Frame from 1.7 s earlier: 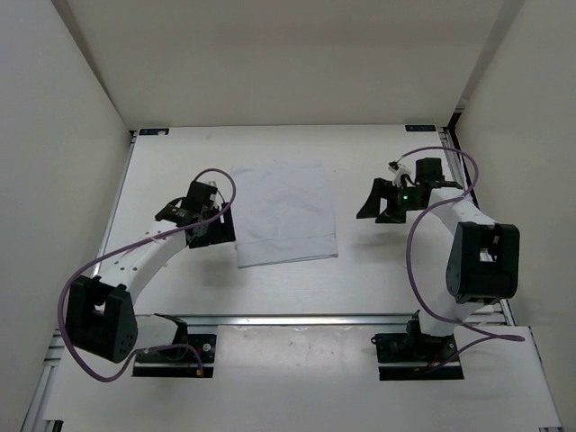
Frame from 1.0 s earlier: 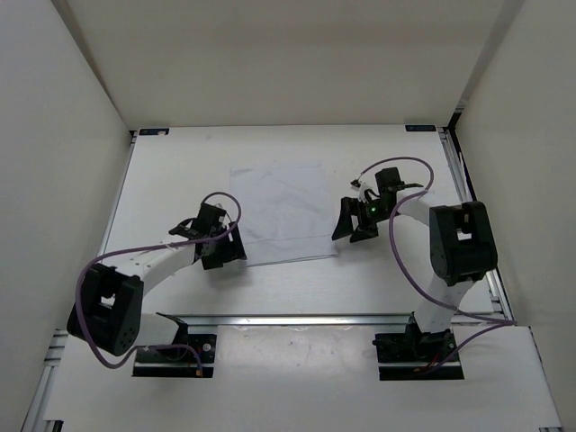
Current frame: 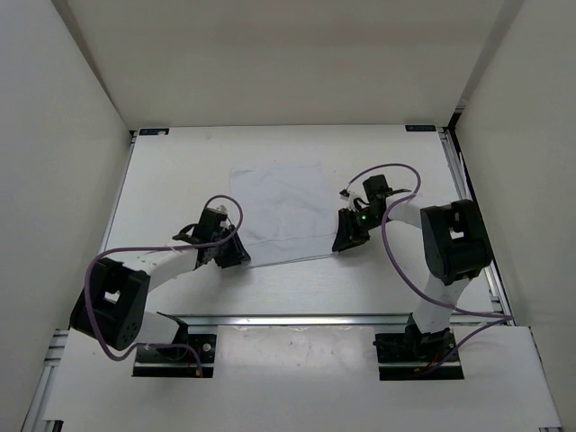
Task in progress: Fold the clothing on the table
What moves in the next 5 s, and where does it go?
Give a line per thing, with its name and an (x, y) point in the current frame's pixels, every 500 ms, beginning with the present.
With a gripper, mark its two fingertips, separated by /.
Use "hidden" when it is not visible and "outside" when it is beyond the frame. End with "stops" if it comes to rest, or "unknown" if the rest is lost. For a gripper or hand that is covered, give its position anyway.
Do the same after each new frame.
white cloth garment: (284, 214) (283, 216) (282, 217) (286, 206) (291, 195) (293, 189) (291, 187) (290, 185) (290, 185) (290, 184) (296, 183)
robot's left gripper: (242, 261)/(250, 258) (242, 264)/(242, 264) (236, 259)/(236, 259) (240, 241)/(240, 241) (249, 201)/(249, 201) (236, 182)/(242, 174) (230, 193)/(245, 174) (244, 206)/(264, 191) (236, 202)/(256, 186) (236, 207)/(254, 190) (243, 207)/(260, 189)
robot's right gripper: (332, 249)/(336, 250) (333, 251)/(333, 251) (340, 240)/(340, 240) (348, 212)/(348, 212) (347, 169)/(347, 169) (328, 134)/(339, 137) (337, 156)/(352, 160) (339, 158)/(354, 155) (326, 161)/(338, 157) (325, 168)/(328, 167) (335, 163)/(335, 163)

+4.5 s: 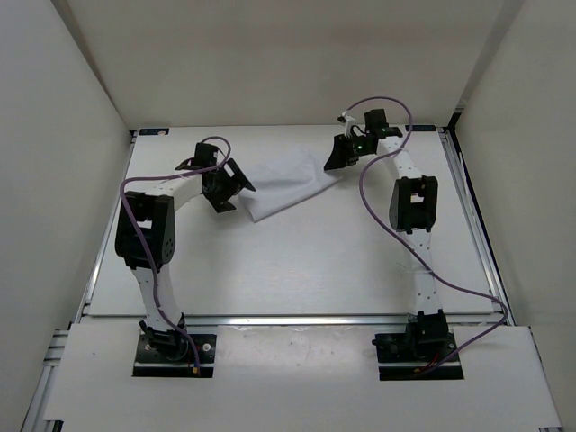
white cloth garment: (290, 185) (296, 183) (304, 185) (307, 190) (313, 205) (308, 224) (307, 225) (306, 226) (305, 227) (305, 228) (307, 223)
robot's left gripper: (236, 207)/(254, 190) (242, 206)/(260, 188) (261, 206)/(275, 187) (280, 204)/(280, 204) (266, 221)/(266, 221) (258, 240)/(265, 233) (247, 210)/(267, 197) (243, 200)/(264, 189) (254, 203)/(273, 194) (265, 200)/(265, 200) (267, 190)/(267, 190)
robot's right gripper: (325, 169)/(329, 167) (334, 163)/(334, 163) (340, 173)/(340, 173) (342, 182)/(342, 182) (363, 200)/(363, 200) (368, 216)/(379, 218) (347, 193)/(357, 193) (335, 205)/(347, 205) (340, 205)/(346, 205) (343, 204)/(343, 204) (352, 192)/(352, 192)

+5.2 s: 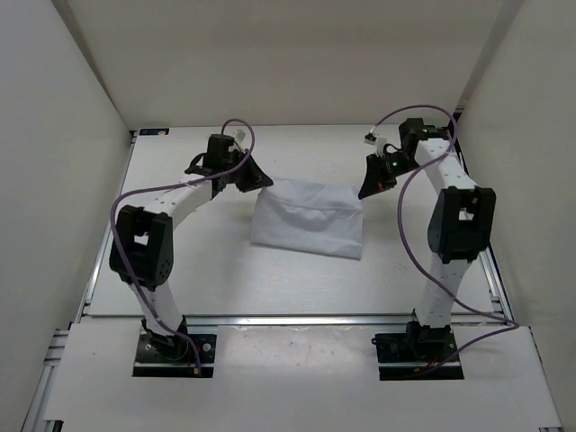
white cloth garment: (308, 219) (307, 224) (306, 230) (306, 235) (308, 236) (307, 234) (307, 234) (310, 229) (314, 229) stops
robot's left gripper: (271, 183)/(271, 183) (264, 223)/(264, 223) (259, 222)/(259, 222) (267, 199)/(267, 199) (268, 206)/(269, 205) (246, 208)/(265, 195) (289, 214)/(290, 213) (284, 229)/(286, 228) (291, 236)/(292, 235) stops
robot's right gripper: (359, 197)/(359, 197) (363, 237)/(363, 237) (359, 244)/(359, 244) (361, 230)/(361, 230) (362, 223)/(362, 223) (369, 211)/(370, 211) (340, 215)/(340, 215) (329, 223)/(329, 223) (313, 218)/(313, 218) (302, 245)/(302, 245) (305, 245)/(305, 245)

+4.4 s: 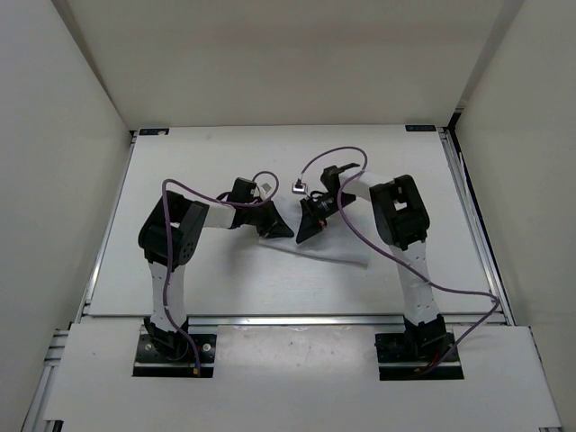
robot's left gripper: (292, 234)/(292, 234) (291, 237)/(291, 237) (288, 240)/(288, 239) (287, 240)/(288, 239) (281, 237)/(281, 237) (277, 237)/(277, 237) (296, 214)/(296, 214) (318, 260)/(318, 260) (329, 252)/(329, 252) (317, 255)/(317, 255) (312, 250)/(312, 250)
robot's right gripper: (297, 242)/(297, 242) (304, 247)/(304, 247) (317, 255)/(317, 255) (316, 263)/(316, 263) (332, 268)/(332, 268) (346, 269)/(346, 269) stops

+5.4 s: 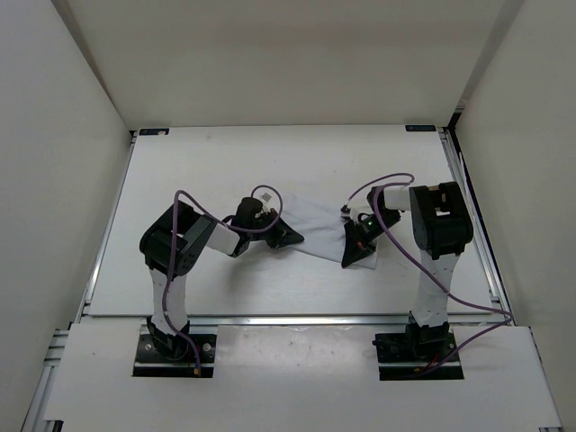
white cloth garment: (323, 231) (324, 232) (325, 232) (327, 232) (328, 231) (326, 233) (315, 233) (300, 234) stops
robot's left gripper: (303, 238)/(303, 238) (292, 243)/(292, 243) (280, 236)/(280, 236) (283, 233)/(283, 233) (282, 233)/(282, 233) (280, 233)/(280, 233) (265, 233)/(265, 233) (238, 234)/(248, 228) (219, 214)/(244, 208) (218, 235)/(244, 233) (236, 240)/(263, 236)
robot's right gripper: (343, 266)/(343, 266) (343, 266)/(343, 266) (345, 268)/(345, 268) (349, 270)/(349, 270) (353, 271)/(353, 271) (367, 279)/(367, 279) (379, 282)/(379, 282) (397, 270)/(397, 270) (448, 214)/(448, 214) (443, 244)/(443, 244) (425, 235)/(425, 235)

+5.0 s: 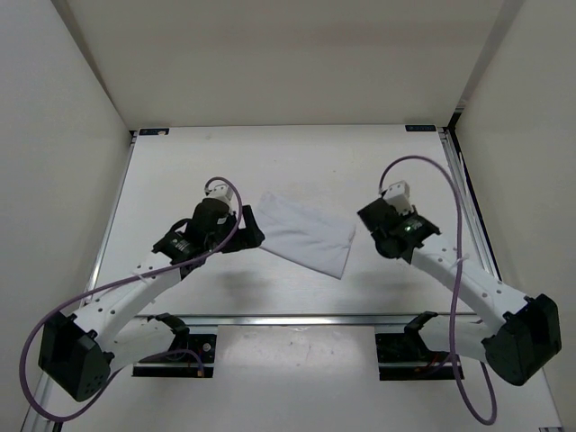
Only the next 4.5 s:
white cloth garment: (299, 234) (299, 234) (299, 234) (299, 234) (299, 234) (303, 214) stops
robot's left gripper: (236, 240)/(263, 236) (242, 233)/(268, 224) (260, 246)/(285, 235) (261, 237)/(261, 237) (266, 227)/(266, 227) (289, 179)/(289, 179) (294, 189)/(320, 185) (257, 222)/(280, 209) (266, 252)/(284, 236) (290, 253)/(307, 236)
robot's right gripper: (425, 235)/(425, 235) (369, 192)/(376, 189) (358, 234)/(371, 227) (356, 237)/(366, 232) (363, 227)/(372, 223) (372, 218)/(382, 214) (367, 221)/(381, 216) (364, 228)/(378, 223) (353, 237)/(368, 236) (344, 245)/(360, 246)

